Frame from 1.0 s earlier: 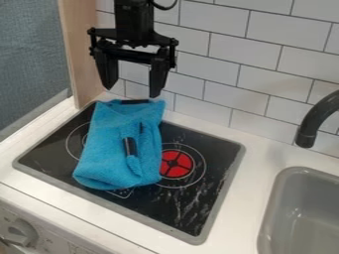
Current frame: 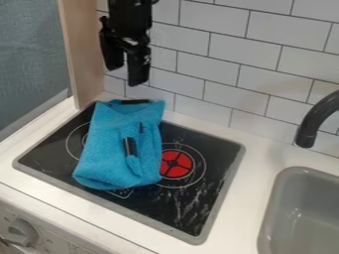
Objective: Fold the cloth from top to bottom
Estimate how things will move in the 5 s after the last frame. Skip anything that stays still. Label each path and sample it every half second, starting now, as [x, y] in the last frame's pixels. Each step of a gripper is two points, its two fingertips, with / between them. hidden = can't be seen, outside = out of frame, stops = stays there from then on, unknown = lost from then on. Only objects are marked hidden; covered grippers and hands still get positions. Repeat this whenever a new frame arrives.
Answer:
blue cloth: [122, 145] [122, 145] [122, 145] [122, 145] [122, 145] [121, 143] [119, 138] [118, 139] [117, 143] [115, 147] [113, 152]
black robot gripper: [114, 69]/[138, 85] [116, 79]/[124, 95] [109, 80]/[115, 95] [113, 92]/[120, 107] [117, 99]/[124, 114] [118, 102]/[123, 112] [120, 104]/[122, 108] [119, 105]/[121, 110] [113, 115]/[116, 120] [108, 125]/[110, 131] [104, 140]/[105, 147]

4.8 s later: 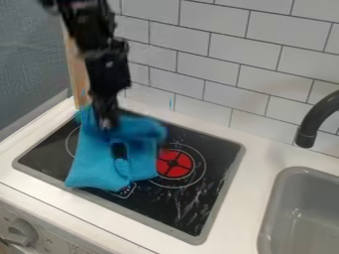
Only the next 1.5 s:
blue cloth: [114, 149] [111, 157] [111, 158] [111, 155]
black robot gripper: [105, 131]/[106, 137] [103, 154]/[103, 161] [105, 149]/[105, 169] [114, 128]/[117, 152]

